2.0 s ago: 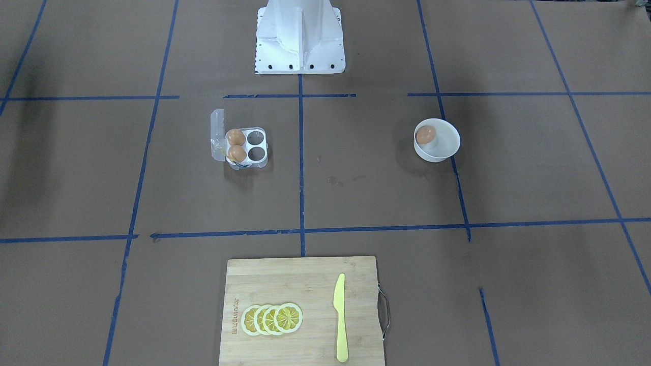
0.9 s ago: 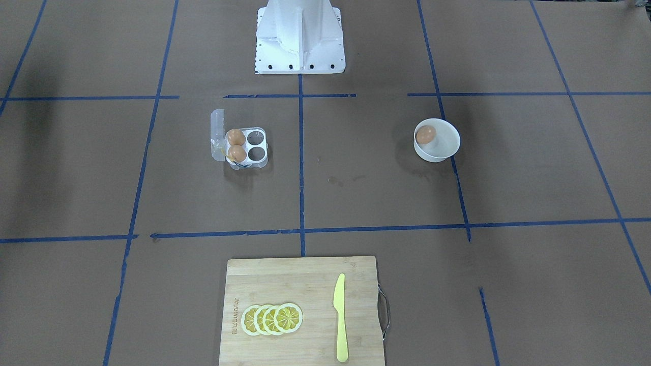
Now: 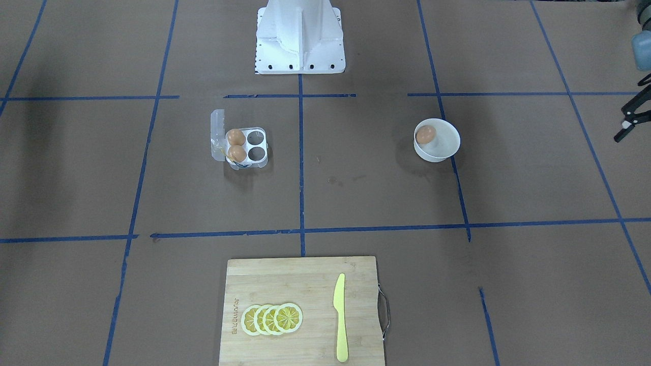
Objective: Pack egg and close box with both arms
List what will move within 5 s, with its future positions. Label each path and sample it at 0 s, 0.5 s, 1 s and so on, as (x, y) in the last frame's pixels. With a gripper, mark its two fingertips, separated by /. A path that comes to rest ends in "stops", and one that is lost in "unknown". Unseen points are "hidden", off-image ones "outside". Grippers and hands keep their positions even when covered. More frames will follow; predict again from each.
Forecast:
robot's left gripper: outside/(618, 143) (550, 161)/(515, 139) (483, 157)/(451, 142) (463, 154)/(439, 144) (451, 149)/(429, 139) (443, 145)/(423, 135) (441, 144)/(421, 134) (439, 143)/(420, 133) stops

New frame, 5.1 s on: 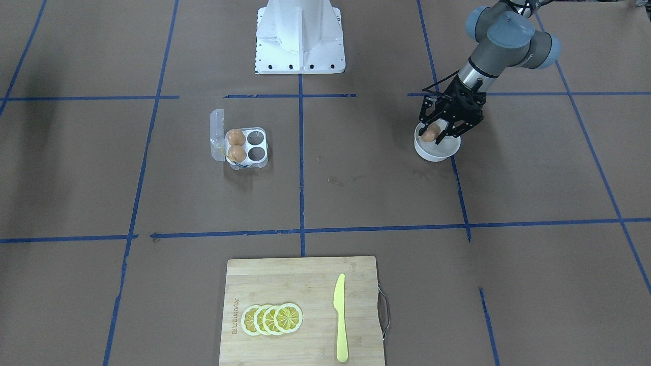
brown egg: (431, 132) (430, 134) (430, 135) (430, 136) (431, 137) (432, 138) (433, 138) (434, 138) (434, 138) (422, 137) (392, 142)
robot's left gripper: (435, 143)/(420, 136) (435, 144)/(421, 137) (436, 146)/(423, 139) (442, 147)/(420, 136) (443, 151)/(424, 142) (442, 151)/(424, 143) (445, 150)/(422, 140) (443, 148)/(423, 139) (439, 147)/(424, 140) (438, 144)/(422, 136) (401, 153)/(384, 142)

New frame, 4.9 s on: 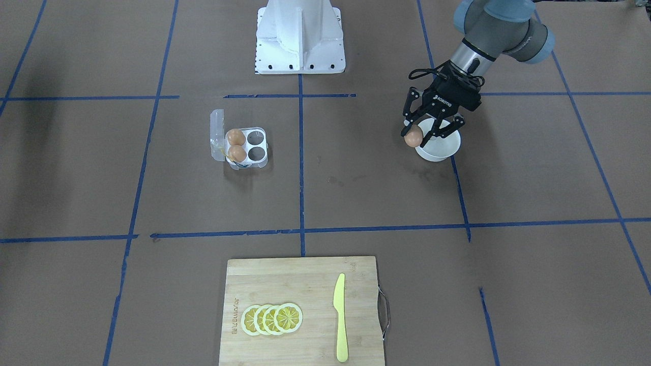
brown egg: (413, 136) (349, 139) (298, 120) (277, 127) (263, 130) (256, 130) (249, 130) (249, 132) (253, 135) stops
robot's left gripper: (419, 146)/(402, 137) (338, 147)/(321, 133) (286, 124)/(269, 110) (275, 133)/(260, 120) (265, 143)/(252, 130) (254, 146)/(242, 134) (251, 140)/(240, 128) (251, 137)/(240, 125) (251, 136)/(239, 122) (249, 133)/(236, 118) (252, 136)/(231, 108)

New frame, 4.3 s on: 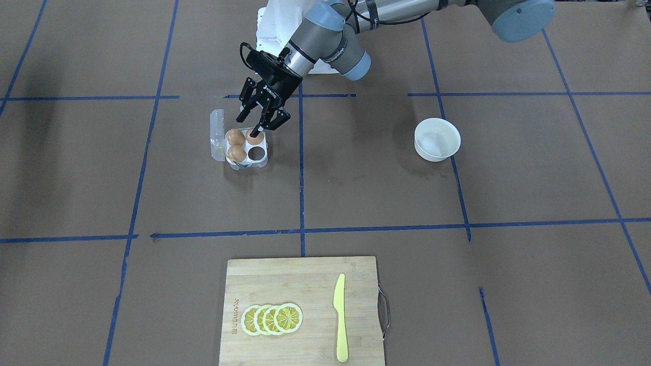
robot's left gripper: (251, 135)/(238, 121) (250, 132)/(230, 107) (271, 145)/(248, 115) (349, 154)/(316, 129) (490, 181)/(443, 165) (650, 175)/(596, 173) outside outside stops
robot's right gripper: outside outside outside outside outside outside outside (58, 134)/(16, 137) (136, 143)/(101, 143) (180, 140)/(145, 142) (213, 133)/(178, 137)

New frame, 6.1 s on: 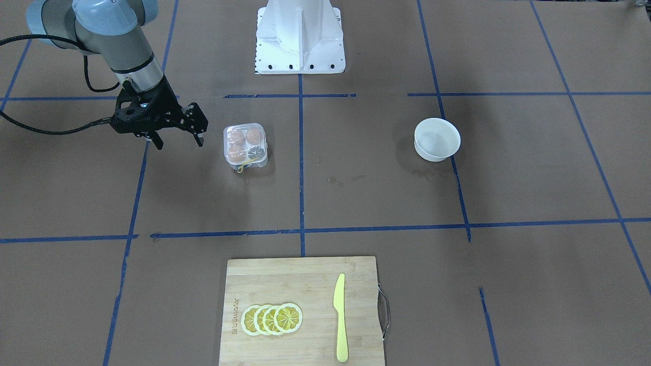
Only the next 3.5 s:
robot's right gripper: (200, 143)/(163, 146) (132, 154)/(91, 158) outside outside outside outside outside outside

